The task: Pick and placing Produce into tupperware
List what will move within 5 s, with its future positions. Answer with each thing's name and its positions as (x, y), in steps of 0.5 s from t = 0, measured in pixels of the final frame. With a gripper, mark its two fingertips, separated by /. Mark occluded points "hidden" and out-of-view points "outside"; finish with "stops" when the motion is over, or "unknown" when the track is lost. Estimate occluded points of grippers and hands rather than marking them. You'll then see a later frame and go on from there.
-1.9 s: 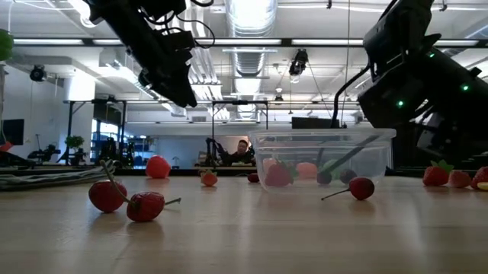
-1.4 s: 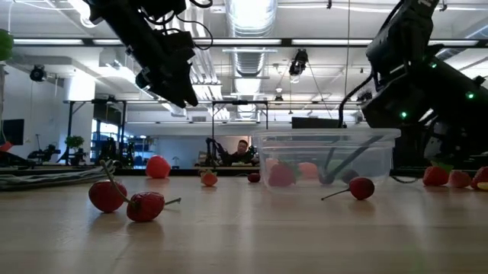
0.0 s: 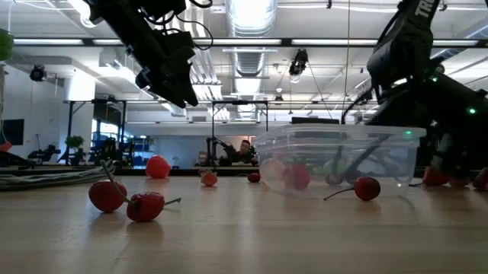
large red strawberry: (484, 178) (481, 178) (478, 178) (476, 177) (476, 177) (476, 177) (476, 177) (476, 177) (474, 178) (436, 129) (371, 115)
robot's right gripper: outside (459, 138)/(453, 142) outside outside outside outside outside outside outside (424, 122)/(429, 128) (367, 116)/(367, 122)

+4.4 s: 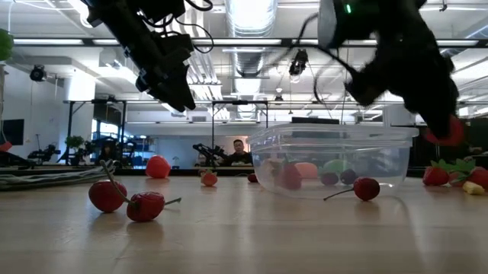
large red strawberry: (445, 132) (379, 112) (330, 164) (327, 173) (332, 174) stops
robot's left gripper: (185, 110)/(194, 108) (186, 109)/(195, 107) (174, 117)/(181, 116) (163, 119)/(176, 117) (160, 117)/(165, 122) (155, 137)/(149, 143) (162, 114)/(159, 114) (156, 136)/(150, 134) (163, 145)/(158, 144) (161, 152)/(156, 152) (158, 161)/(155, 160)
robot's right gripper: (441, 135)/(446, 140) (374, 113)/(376, 119) (336, 113)/(338, 119) (325, 92)/(337, 95) (325, 78)/(339, 82) (330, 77)/(343, 82) stops

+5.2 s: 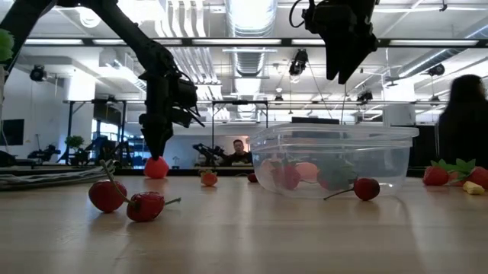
red pomegranate: (156, 167) (158, 167) (159, 167) (160, 167) (162, 167) (162, 167) (187, 129) (241, 88) (281, 95) (300, 107) (303, 104)
robot's left gripper: (158, 161)/(155, 160) (159, 160)/(158, 160) (150, 168)/(149, 168) (157, 168)/(160, 168) (160, 173)/(165, 173) (160, 173)/(164, 173) (190, 138)/(192, 128) (249, 101)/(247, 87) (297, 105)/(301, 83) (298, 127)/(312, 102) (304, 118)/(320, 91)
robot's right gripper: (332, 79)/(342, 83) (331, 80)/(341, 83) (331, 80)/(341, 83) (330, 81)/(341, 84) (331, 81)/(341, 84) (331, 81)/(341, 84) (327, 80)/(341, 80) (348, 31)/(364, 37) (371, 19)/(386, 29) (377, 30)/(389, 39) (378, 30)/(388, 39)

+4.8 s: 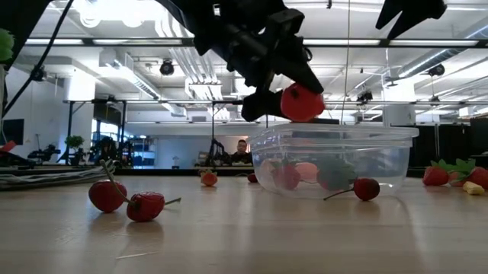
large red strawberry: (335, 175) (335, 175) (325, 175) (319, 175) stops
red pomegranate: (303, 102) (305, 106) (346, 146) (366, 165) stops
red strawberry: (436, 175) (436, 175) (436, 175) (436, 175) (436, 175) (436, 175) (437, 175) (430, 176) (422, 174) hidden hidden
robot's left gripper: (305, 118)/(319, 93) (304, 118)/(321, 89) (297, 126)/(320, 88) (276, 126)/(297, 92) (239, 125)/(254, 96) (212, 126)/(224, 101) (208, 127)/(220, 102) (210, 126)/(222, 101) (211, 125)/(224, 101) (213, 125)/(225, 99) (216, 122)/(229, 96)
robot's right gripper: (378, 30)/(389, 39) (378, 30)/(388, 39) (379, 31)/(388, 39) (421, 87)/(435, 93) (432, 136)/(442, 133) (435, 170)/(439, 163) (450, 182)/(453, 173) (441, 183)/(443, 176) (432, 182)/(434, 177) (417, 167)/(421, 165) (397, 129)/(403, 130)

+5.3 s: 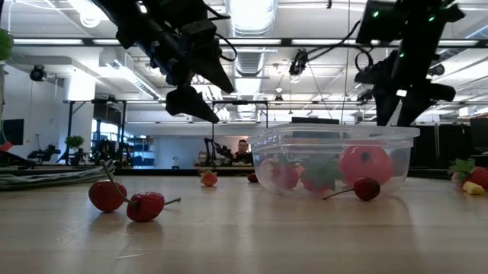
red strawberry: hidden hidden hidden hidden hidden hidden hidden hidden (326, 164) (320, 173) (319, 176)
robot's left gripper: (218, 120)/(231, 94) (217, 122)/(230, 95) (211, 127)/(226, 103) (211, 127)/(226, 104) (211, 127)/(227, 104) (211, 127)/(227, 104) (211, 126)/(227, 104) (211, 126)/(226, 104) (210, 126)/(223, 103) (208, 123)/(211, 106) (204, 151)/(196, 149)
robot's right gripper: (380, 129)/(397, 131) (361, 154)/(379, 152) (365, 174)/(380, 170) (358, 173)/(372, 171) (358, 174)/(369, 172) (365, 178)/(375, 176) (367, 176)/(377, 174) (348, 131)/(356, 136) (329, 125)/(339, 135) (300, 80)/(315, 88) (326, 55)/(341, 57)

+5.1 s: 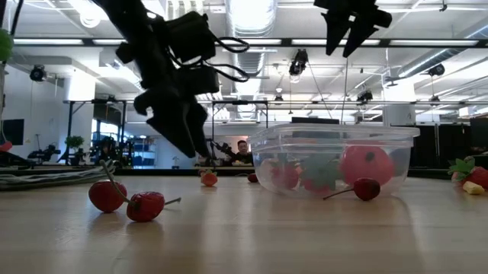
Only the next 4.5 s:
small orange-red strawberry: (209, 178) (209, 178) (209, 178) (208, 178) (207, 179) (207, 179) (207, 179) (207, 179) (213, 170) (227, 148)
robot's left gripper: (205, 157)/(193, 158) (217, 164)/(206, 168) (213, 180)/(204, 186) (213, 177)/(207, 181) (211, 180)/(206, 183) (209, 181)/(205, 184) (210, 179)/(206, 182) (209, 180)/(206, 182) (214, 175)/(211, 177) (241, 130)/(240, 130)
robot's right gripper: (330, 55)/(345, 56) (339, 65)/(354, 65) (340, 69)/(356, 69) (340, 69)/(356, 69) (340, 69)/(356, 69) (339, 69)/(355, 69) (339, 69)/(355, 69) (339, 69)/(356, 69) (340, 69)/(356, 69) (347, 48)/(364, 52)

